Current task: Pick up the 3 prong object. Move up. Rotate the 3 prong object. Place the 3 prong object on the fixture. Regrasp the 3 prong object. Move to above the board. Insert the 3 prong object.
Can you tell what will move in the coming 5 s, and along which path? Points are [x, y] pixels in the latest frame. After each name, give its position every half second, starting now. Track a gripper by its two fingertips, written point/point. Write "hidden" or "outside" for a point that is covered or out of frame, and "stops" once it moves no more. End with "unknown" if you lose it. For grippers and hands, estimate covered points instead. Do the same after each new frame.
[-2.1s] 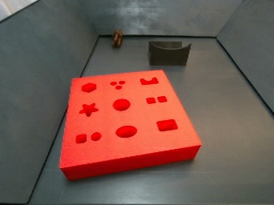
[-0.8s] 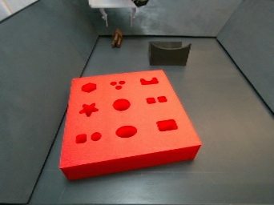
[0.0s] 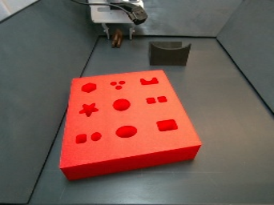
brown three-prong object: [117, 39] [119, 39] [118, 38] [118, 33] [119, 27] [121, 23] [121, 23] [119, 24] [115, 24] [111, 23] [110, 22]
gripper: [130, 39]/[111, 39] [125, 39]/[116, 39] [124, 38]/[115, 38] [125, 38]/[116, 38] [125, 28]/[116, 28] [128, 24]/[118, 24] [129, 25]/[118, 26] [129, 26]/[118, 26] [128, 27]/[119, 25] [127, 28]/[121, 25] [125, 28]/[122, 24]

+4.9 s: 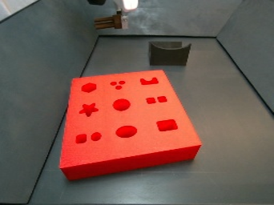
brown three-prong object: [110, 22] [110, 21] [113, 19] [117, 19] [120, 19] [122, 18] [123, 20] [123, 31] [124, 41] [124, 45] [124, 45]
gripper: [125, 28]/[122, 24] [124, 28]/[124, 24] [122, 28]/[126, 24] [120, 28]/[127, 24] [119, 27]/[128, 25] [118, 27]/[129, 25] [118, 27]/[129, 26] [118, 39]/[128, 38] [119, 49]/[129, 49] [113, 49]/[135, 47] [112, 36]/[136, 35]

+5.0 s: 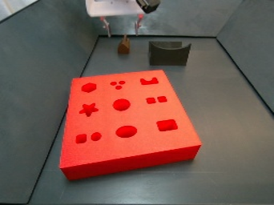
gripper: [112, 36]/[136, 35] [111, 27]/[135, 24] [112, 31]/[134, 26] [115, 33]/[131, 25] [118, 33]/[128, 24] [122, 34]/[124, 24] [127, 33]/[120, 25] [131, 32]/[116, 26] [134, 31]/[113, 27] [135, 29]/[112, 28] [135, 30]/[111, 30]

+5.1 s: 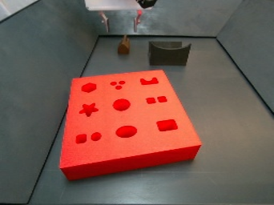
brown three-prong object: [124, 45] [124, 45] [124, 45] [123, 40] [123, 30] [123, 18] [122, 6] [123, 3] [131, 12] [144, 10] [158, 6]
gripper: [135, 32]/[111, 32] [134, 43]/[112, 43] [134, 51]/[112, 51] [129, 49]/[119, 49] [129, 37]/[119, 38] [129, 26]/[118, 26] [129, 11]/[117, 11] [129, 3]/[117, 4] [139, 21]/[126, 22] [150, 30]/[137, 30] [162, 28]/[149, 28]

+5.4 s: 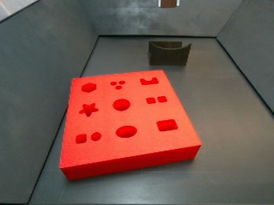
brown three-prong object: [169, 2] [173, 3] [173, 5] [171, 25] [171, 38] [171, 40] stops
gripper: [176, 7]/[163, 8] [181, 6]/[168, 7] [182, 6]/[168, 7] [178, 28]/[166, 28] [178, 43]/[166, 42] [183, 44]/[161, 44] [189, 29]/[162, 28] [193, 9]/[164, 7] [197, 2]/outside [196, 2]/outside [194, 2]/outside

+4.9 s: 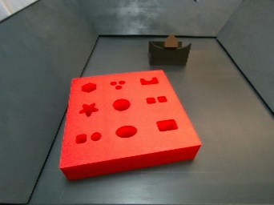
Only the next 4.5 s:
brown three-prong object: [171, 42] [171, 42] [171, 42] [171, 42] [171, 42] [171, 42] [171, 42] hidden hidden [172, 35]
gripper: [195, 2]/outside outside outside outside outside [185, 10]/[157, 8] [181, 30]/[155, 28] [179, 44]/[155, 44] [179, 46]/[155, 46] [174, 35]/[162, 35]

